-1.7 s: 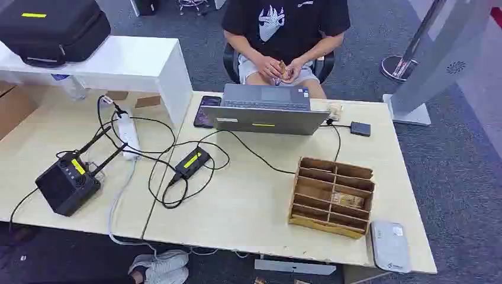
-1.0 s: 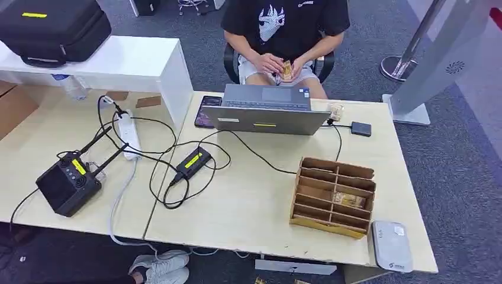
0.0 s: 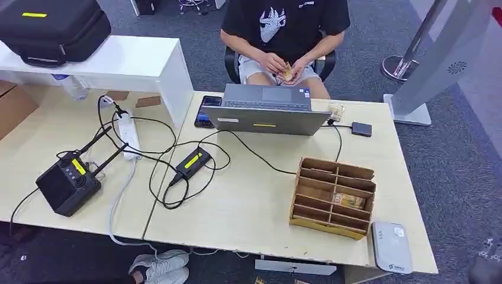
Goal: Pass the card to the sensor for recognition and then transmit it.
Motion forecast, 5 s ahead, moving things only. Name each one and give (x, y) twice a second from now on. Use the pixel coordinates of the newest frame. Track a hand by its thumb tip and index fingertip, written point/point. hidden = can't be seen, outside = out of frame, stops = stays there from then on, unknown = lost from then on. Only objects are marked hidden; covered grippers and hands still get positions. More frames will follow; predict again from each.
yellow printed card: (287, 71) (285, 72) (284, 71) (285, 62) (277, 86) (268, 112) (271, 125) (307, 160) (354, 182) (398, 180) (429, 194)
robot hand: outside outside (332, 184)/(381, 150) (292, 154)/(316, 109) (280, 132)/(289, 103) (275, 116)/(273, 107) (281, 131)/(278, 123) (316, 167)/(314, 158) (360, 190)/(361, 181) (400, 190)/(407, 183) (432, 204)/(444, 198)
human hand on the left: (285, 64)/(285, 71) (281, 66)/(281, 72) (278, 65)/(278, 70) (277, 51)/(278, 53) (272, 70)/(270, 75) (268, 96)/(264, 103) (256, 66)/(254, 63) (225, 75)/(222, 81) (204, 88)/(202, 102) (203, 88)/(202, 102) (204, 89)/(196, 101)
human hand on the right: (292, 71)/(285, 82) (291, 71)/(286, 82) (291, 72)/(288, 82) (296, 73)/(296, 84) (298, 74)/(297, 84) (300, 75)/(297, 84) (300, 75)/(299, 84) (283, 34)/(280, 39) (270, 2)/(266, 3) stops

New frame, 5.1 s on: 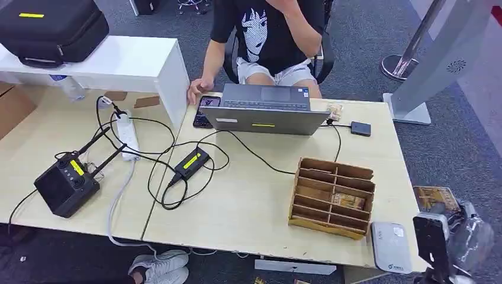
yellow printed card: (435, 199) (411, 220) (397, 218) (384, 210) (356, 170) (281, 118) (273, 94) (254, 91) (243, 77) (256, 72) (267, 77)
robot hand: (440, 209)/(453, 204) (420, 231)/(428, 221) (404, 228)/(411, 216) (389, 218)/(395, 206) (361, 176)/(368, 167) (286, 121)/(289, 107) (278, 101)/(282, 85) (260, 105)/(261, 86) (277, 155)/(285, 107) (305, 189)/(320, 121) (327, 189)/(350, 134)
human hand on the left: (204, 89)/(196, 100) (204, 88)/(197, 100) (204, 88)/(197, 101) (205, 89)/(197, 101) (205, 88)/(197, 101) (211, 86)/(206, 99) (249, 82)/(251, 98) (249, 86)/(254, 100) (240, 71)/(245, 82) (254, 66)/(256, 74) (265, 69)/(265, 79)
human hand on the right: (271, 2)/(267, 0) (293, 68)/(289, 75) (296, 73)/(292, 80) (298, 77)/(294, 84) (297, 79)/(294, 85) (298, 81)/(295, 87) (303, 77)/(300, 85) (300, 80)/(297, 87) (298, 84)/(297, 90) (284, 77)/(283, 86) (271, 70)/(272, 81)

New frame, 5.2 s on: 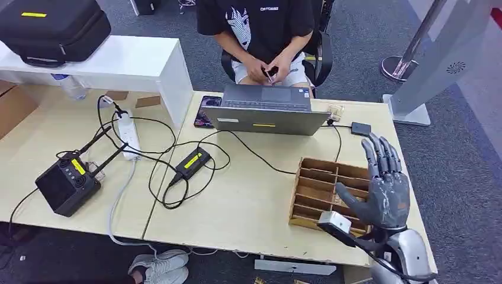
yellow printed card: (269, 76) (329, 94) (331, 100) (333, 105) (335, 111) stops
robot hand: (338, 185)/(365, 140) (340, 192)/(357, 151) (343, 194)/(359, 152) (346, 196)/(362, 154) (349, 198)/(364, 155) (351, 196)/(365, 154) (353, 194)/(366, 153) (352, 191)/(367, 151) (353, 191)/(370, 151) (355, 190)/(369, 158) (356, 185)/(365, 168)
human hand on the right: (269, 69)/(271, 81) (322, 92)/(337, 98) (323, 98)/(339, 104) (325, 103)/(340, 110) (327, 109)/(342, 116) stops

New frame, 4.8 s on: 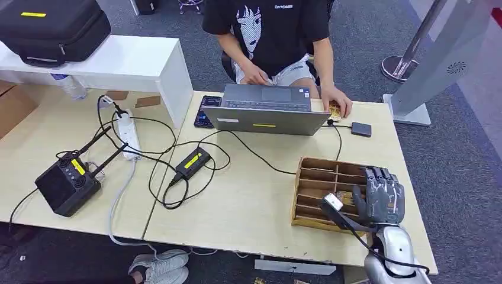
yellow printed card: hidden hidden (364, 178) (362, 175) (339, 169) (296, 147) (281, 100) (268, 92) (257, 85) hidden hidden
robot hand: (355, 187)/(365, 168) (357, 183)/(365, 169) (358, 178)/(365, 168) (356, 174)/(361, 165) (334, 169)/(338, 161) (294, 147)/(296, 136) (280, 100)/(283, 84) (273, 100)/(267, 78) (267, 100)/(255, 74) outside outside
human hand on the left: (266, 76)/(270, 84) (266, 76)/(270, 84) (266, 76)/(270, 84) (267, 74)/(267, 81) (267, 67)/(263, 74) (267, 64)/(265, 78) (277, 84)/(266, 114) (263, 79)/(265, 104) (258, 78)/(270, 97) (287, 89)/(296, 106) (317, 100)/(323, 115)
human hand on the right: (326, 109)/(343, 116) (326, 109)/(343, 116) (326, 109)/(343, 116) (328, 108)/(344, 116) (330, 106)/(345, 116) (331, 104)/(345, 115) (334, 104)/(344, 115) stops

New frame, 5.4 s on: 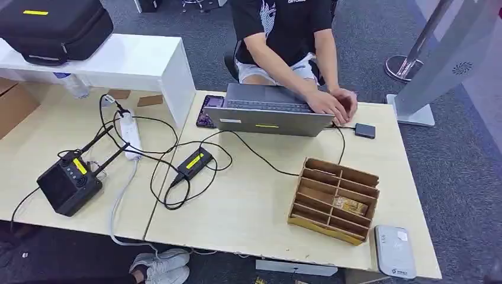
human hand on the left: (340, 109)/(344, 122) (340, 108)/(340, 122) (315, 86)/(314, 95) (276, 82)/(276, 93) (278, 78)/(276, 88) (279, 74)/(276, 82) (251, 71)/(246, 79) (212, 83)/(202, 95) (203, 94)/(198, 108) (203, 93)/(202, 107) (204, 93)/(203, 106)
human hand on the right: (336, 101)/(347, 117) (336, 104)/(345, 115) (333, 104)/(344, 114) (333, 106)/(345, 114) (334, 106)/(345, 114) (333, 106)/(346, 113) (329, 106)/(346, 110) (327, 109)/(347, 114) stops

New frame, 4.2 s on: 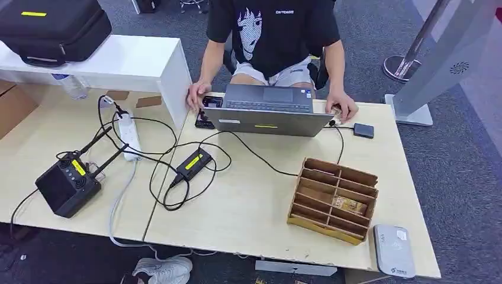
pale printed card: (336, 115) (336, 115) (336, 115) (336, 115) (334, 114) (334, 113) (333, 112) (331, 112) (329, 110) (324, 109) (321, 108)

